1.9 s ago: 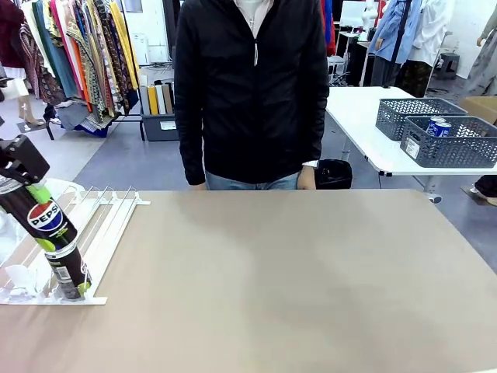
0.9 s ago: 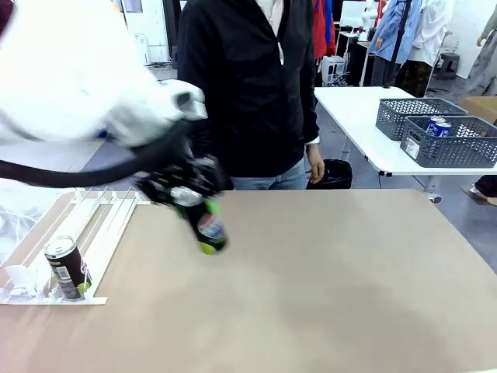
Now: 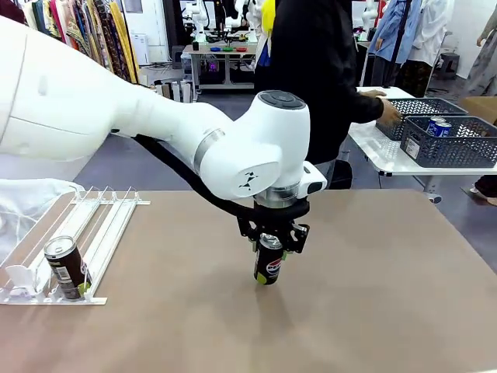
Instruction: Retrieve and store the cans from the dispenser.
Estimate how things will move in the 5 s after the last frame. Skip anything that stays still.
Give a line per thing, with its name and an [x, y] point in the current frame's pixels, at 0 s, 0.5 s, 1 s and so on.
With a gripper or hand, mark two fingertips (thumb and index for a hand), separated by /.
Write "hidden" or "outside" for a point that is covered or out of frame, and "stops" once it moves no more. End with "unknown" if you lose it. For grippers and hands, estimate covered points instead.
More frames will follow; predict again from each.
black Pepsi can: [268, 259] [268, 259] [265, 261] [264, 261] [264, 261] [264, 261] [264, 261] [264, 261] [264, 261] [265, 260] [280, 253]
grey plastic basket: [419, 118] [439, 82] [429, 139] [390, 210] [402, 235] [405, 238] stops
hand on the left: [398, 113]/[399, 124] [422, 84]/[425, 92] [378, 114]/[384, 131] [336, 155]/[335, 178] [338, 183]/[339, 200] [309, 186]/[313, 201] [236, 191]/[232, 199] [245, 196]/[237, 205] [266, 210]/[244, 227] [283, 227]/[253, 247] [294, 242]/[284, 255]
hand on the right: [377, 96]/[386, 94] [388, 74]/[398, 70] [398, 110]/[410, 107] [391, 167]/[406, 167] [404, 185]/[418, 186] [389, 181]/[401, 185] [331, 187]/[334, 194] [339, 187]/[342, 195] [330, 189]/[333, 197] [323, 190]/[327, 198] [324, 189]/[328, 197]
robot's left gripper: [284, 257]/[259, 249] [284, 258]/[259, 249] [291, 253]/[254, 241] [289, 235]/[249, 226] [238, 179]/[195, 183] [113, 148]/[83, 174] [11, 176]/[5, 219] [28, 165]/[19, 206] stops

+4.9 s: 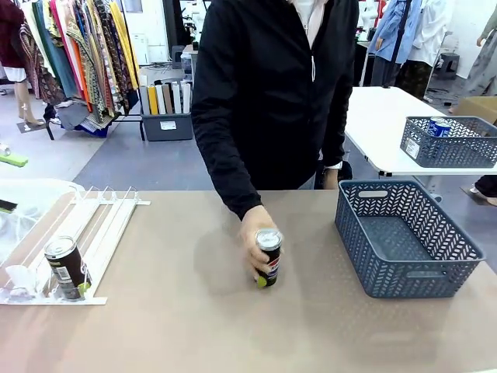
black Pepsi can: [267, 258] [331, 234] [395, 210] stops
black Pepsi can: [68, 268] [68, 268] [68, 268] [68, 268] [68, 268] [68, 268] [68, 268] [68, 268] [68, 269] [66, 264] [67, 243]
hand on the left: [281, 247]/[269, 260] [344, 222]/[341, 233] [407, 197]/[413, 206] [299, 180]/[302, 188] [218, 170]/[218, 177] [240, 188]/[236, 194] [244, 187]/[239, 195] [230, 190]/[226, 197] [220, 194]/[215, 202] [212, 195]/[207, 203] [213, 195]/[208, 203]
hand on the right: [325, 190]/[328, 197] [321, 188]/[325, 194] [317, 186]/[322, 191] [326, 187]/[331, 194] [332, 188]/[337, 196] [331, 189]/[335, 197] [330, 189]/[335, 197] [322, 190]/[326, 197] [304, 191]/[309, 199] stops
robot's left gripper: [25, 165]/[15, 207] [25, 165]/[15, 207] [30, 175]/[16, 214] [57, 213]/[17, 218] [66, 218]/[23, 218] [80, 252]/[39, 252] [86, 255]/[45, 256] [86, 255]/[45, 255] [79, 260]/[52, 260] [79, 259]/[51, 259] [56, 197]/[25, 198]

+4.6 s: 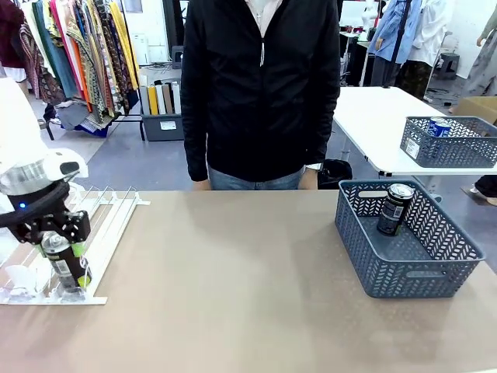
black Pepsi can: [66, 263] [67, 239] [68, 214] [68, 190] [169, 214] [240, 237] [249, 248] [247, 250] stops
hand on the left: [210, 195]/[206, 203] [214, 196]/[209, 203] [217, 196]/[212, 204] [220, 197]/[215, 204] [220, 196]/[215, 204] [221, 195]/[216, 203] [224, 195]/[220, 203] [233, 194]/[228, 202] [245, 192]/[240, 200] [262, 177]/[261, 183] [266, 235]/[248, 249]
hand on the right: [300, 191]/[304, 199] [302, 191]/[307, 198] [305, 190]/[310, 198] [308, 190]/[312, 197] [308, 190]/[313, 198] [309, 190]/[314, 198] [312, 190]/[317, 198] [319, 190]/[324, 198] [328, 189]/[333, 197] [325, 192]/[330, 200] [321, 192]/[325, 200]
robot's left gripper: [78, 255]/[50, 255] [50, 183]/[17, 185] [49, 179]/[16, 182] [76, 180]/[45, 181] [203, 200]/[177, 196] [257, 236]/[233, 229] [260, 246]/[237, 239] [263, 243]/[233, 235] [263, 230]/[227, 221] [212, 163]/[174, 169] [96, 139]/[78, 174]

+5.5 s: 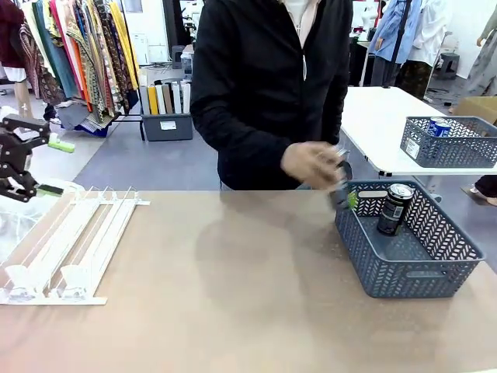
black Pepsi can: [395, 210] [395, 210] [395, 210] [395, 210] [395, 210] [393, 206] [383, 186] [373, 166] [383, 114] [386, 87] [392, 114]
black Pepsi can: [339, 182] [354, 196] [368, 211] [368, 211] [368, 211] [367, 207] [361, 188] [355, 169] [376, 118] [389, 92] [395, 119]
grey plastic basket: [405, 238] [405, 238] [405, 238] [405, 238] [405, 238] [403, 233] [396, 209] [388, 186] [404, 124] [409, 89] [414, 118]
hand on the left: [340, 154]/[342, 166] [342, 158]/[344, 170] [345, 162]/[345, 174] [253, 186]/[248, 192] [255, 186]/[250, 193] [299, 170]/[294, 176] [320, 165]/[322, 175] [342, 160]/[350, 174] [379, 112]/[390, 121] [400, 85]/[410, 90] [397, 115]/[402, 120]
hand on the right: [318, 188]/[322, 195] [323, 188]/[327, 195] [329, 187]/[332, 194] [338, 188]/[341, 196] [339, 184]/[340, 192] [361, 168]/[350, 173] [360, 155]/[360, 158] [359, 142]/[370, 143] [363, 101]/[373, 97] [363, 73]/[370, 67] outside

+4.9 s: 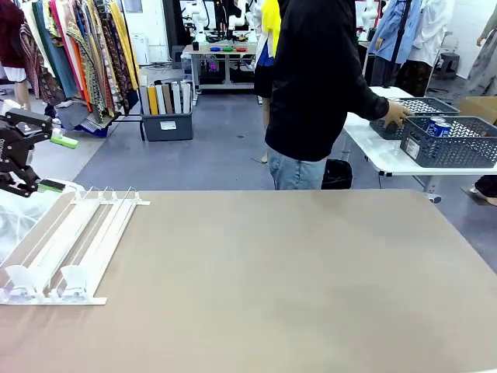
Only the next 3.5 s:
hand on the left: [405, 110]/[414, 114] [363, 135]/[356, 145] [247, 188]/[242, 196] [214, 199]/[209, 206] [198, 201]/[193, 209] [203, 204]/[198, 212] [223, 205]/[218, 213] [247, 197]/[242, 205]
hand on the right: outside [364, 104]/[369, 114] [320, 170]/[323, 176] [296, 188]/[300, 195] [286, 193]/[291, 201] [294, 193]/[299, 201] [307, 186]/[311, 193] [317, 186]/[321, 192]

